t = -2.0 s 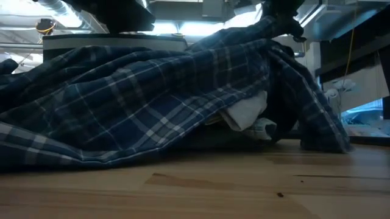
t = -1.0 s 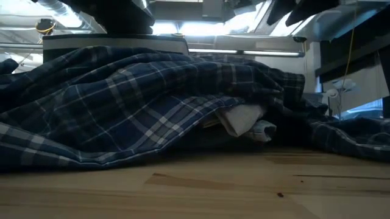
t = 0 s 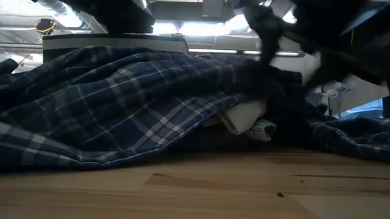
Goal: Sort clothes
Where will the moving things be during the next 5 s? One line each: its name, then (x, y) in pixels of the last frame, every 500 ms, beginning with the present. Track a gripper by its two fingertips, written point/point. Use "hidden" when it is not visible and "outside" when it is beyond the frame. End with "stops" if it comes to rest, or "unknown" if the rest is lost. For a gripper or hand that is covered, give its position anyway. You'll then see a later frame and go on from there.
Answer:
blue plaid shirt: (171, 108) (161, 100) (165, 108) (166, 106) (166, 106) (164, 106) stops
light grey garment: (236, 113) (230, 103) (233, 117) (235, 122) (235, 122) (233, 116) (229, 100) (230, 105) (230, 105) (229, 111) (253, 88)
robot's right gripper: (283, 107)/(250, 86) (225, 67)/(211, 49) (279, 97)/(248, 79) (312, 95)/(275, 80) (339, 89)/(286, 74) (256, 102)/(232, 81) (215, 58)/(200, 41) (275, 85)/(242, 70) (252, 102)/(229, 85) (243, 108)/(229, 97) (259, 76)/(255, 74)

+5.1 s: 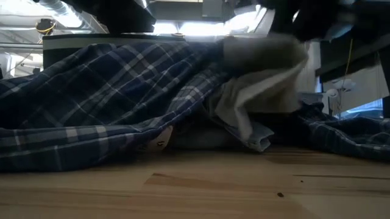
light grey garment: (259, 82) (282, 42) (237, 17) (210, 9) hidden hidden hidden hidden hidden hidden hidden
robot's right gripper: (268, 56)/(264, 54) outside outside outside (175, 4)/(176, 3) (185, 29)/(186, 23) (206, 2)/outside (238, 13)/(222, 11) (278, 62)/(253, 56) (280, 75)/(260, 59) (276, 91)/(258, 73)

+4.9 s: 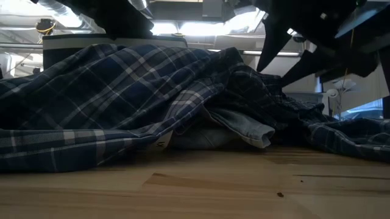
blue plaid shirt: (163, 105) (163, 106) (163, 107) (163, 107) (163, 106) (163, 106) (165, 101) (169, 90) (173, 79) (163, 85) (150, 90)
robot's left gripper: (152, 36)/(153, 30) (152, 36)/(153, 30) (152, 36)/(153, 30) (152, 36)/(153, 30) (152, 36)/(153, 30) (152, 36)/(153, 30) (152, 36)/(153, 30) (152, 36)/(153, 30) (152, 36)/(153, 30) (146, 28)/(146, 21) outside
robot's right gripper: (276, 88)/(258, 70) (266, 98)/(251, 79) (254, 103)/(243, 85) (238, 102)/(226, 83) (229, 109)/(219, 94) (226, 99)/(225, 98) (234, 50)/(234, 50) (252, 10)/(252, 10) outside outside outside

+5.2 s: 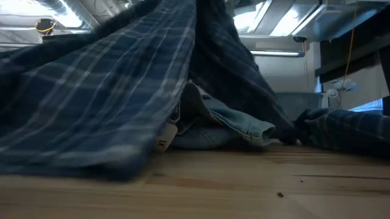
blue plaid shirt: (146, 90) (151, 86) (150, 90) (150, 91) (150, 91) (150, 91) (150, 91) (150, 91) (158, 88) (175, 85) (182, 86)
robot's left gripper: outside outside outside outside (126, 16)/(121, 6) (109, 56)/(109, 51) (104, 49)/(103, 41) (88, 78)/(90, 75) (140, 53)/(140, 46) (163, 23)/(165, 16) (162, 27)/(164, 21)
robot's right gripper: outside outside (161, 32)/(163, 30) (196, 4)/outside (224, 17)/(216, 12) (241, 71)/(233, 62) (247, 95)/(241, 84) (237, 91)/(232, 80) (211, 89)/(206, 79) (206, 62)/(202, 53) (234, 70)/(229, 59)

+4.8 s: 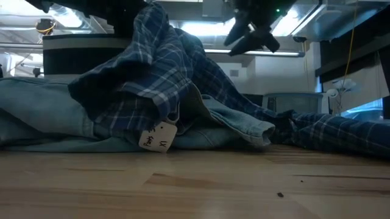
blue plaid shirt: (182, 86) (182, 86) (182, 86) (182, 86) (176, 81) (170, 76) (166, 75) (162, 75) (159, 75) (156, 75) (154, 76)
robot's left gripper: (162, 28)/(164, 21) (162, 27)/(164, 20) (162, 27)/(164, 20) (162, 27)/(164, 21) (156, 20)/(159, 14) (134, 23)/(138, 18) (128, 29)/(131, 24) stops
robot's right gripper: (229, 56)/(224, 46) (217, 76)/(218, 68) (208, 76)/(212, 70) (215, 70)/(216, 70) (204, 20)/(204, 20) (167, 9)/(167, 9) (150, 24)/(153, 21) (193, 12)/(192, 5) (244, 40)/(231, 41) (233, 98)/(223, 92) (220, 93)/(213, 85)

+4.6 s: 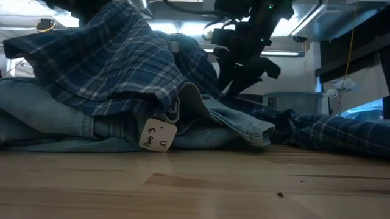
blue plaid shirt: (155, 75) (154, 76) (152, 76) (155, 72) (139, 68) (135, 70) stops
robot's right gripper: (227, 99)/(218, 93) (213, 89)/(205, 82) (195, 66)/(194, 65) outside outside (155, 11)/(156, 10) (172, 34)/(172, 29) (212, 35)/(208, 32) (236, 68)/(227, 66) (227, 115)/(219, 107) (199, 89)/(191, 78)

